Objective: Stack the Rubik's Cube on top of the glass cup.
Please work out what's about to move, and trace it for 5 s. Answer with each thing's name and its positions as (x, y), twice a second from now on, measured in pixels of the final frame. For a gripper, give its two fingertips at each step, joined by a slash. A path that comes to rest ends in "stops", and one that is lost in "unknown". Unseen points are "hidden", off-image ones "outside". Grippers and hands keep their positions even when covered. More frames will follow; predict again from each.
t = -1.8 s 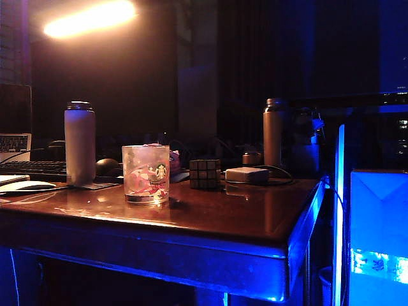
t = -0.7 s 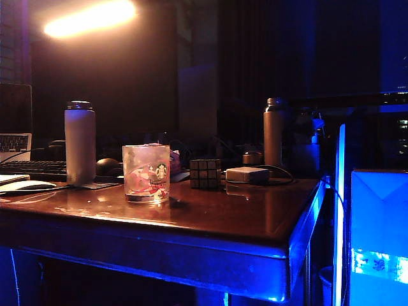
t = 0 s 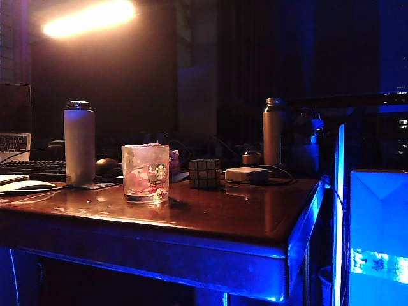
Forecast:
robot's right gripper: outside (292, 50)/(292, 50) (232, 113)/(232, 113) (201, 148)/(224, 144) (193, 157)/(215, 147) (186, 163)/(207, 153) (190, 162)/(212, 154) (191, 175)/(213, 169) (193, 175)/(211, 170) (195, 181)/(211, 177) (193, 180)/(208, 176)

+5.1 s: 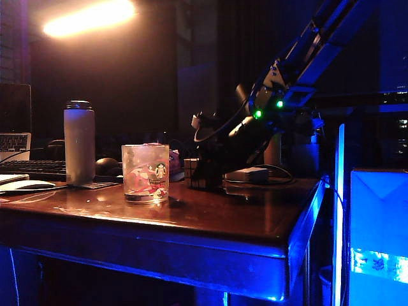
Rubik's Cube: (203, 174) (204, 128) (167, 107) (148, 102) (145, 118) (144, 127) (143, 133) stops
robot's right gripper: (193, 179)/(208, 175) (194, 133)/(210, 133) (161, 104)/(178, 111) (133, 103)/(152, 111) (131, 123)/(150, 130) (130, 130)/(149, 136) (127, 129)/(152, 138) (126, 114)/(154, 125) (184, 48)/(184, 48) outside outside

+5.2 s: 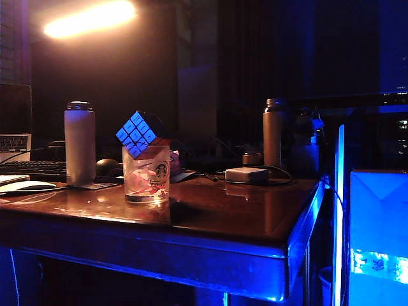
robot's right gripper: outside outside (354, 111)/(354, 111) (373, 169)/(374, 169) (392, 210)/(392, 210) (384, 143)/(384, 143) outside outside stops

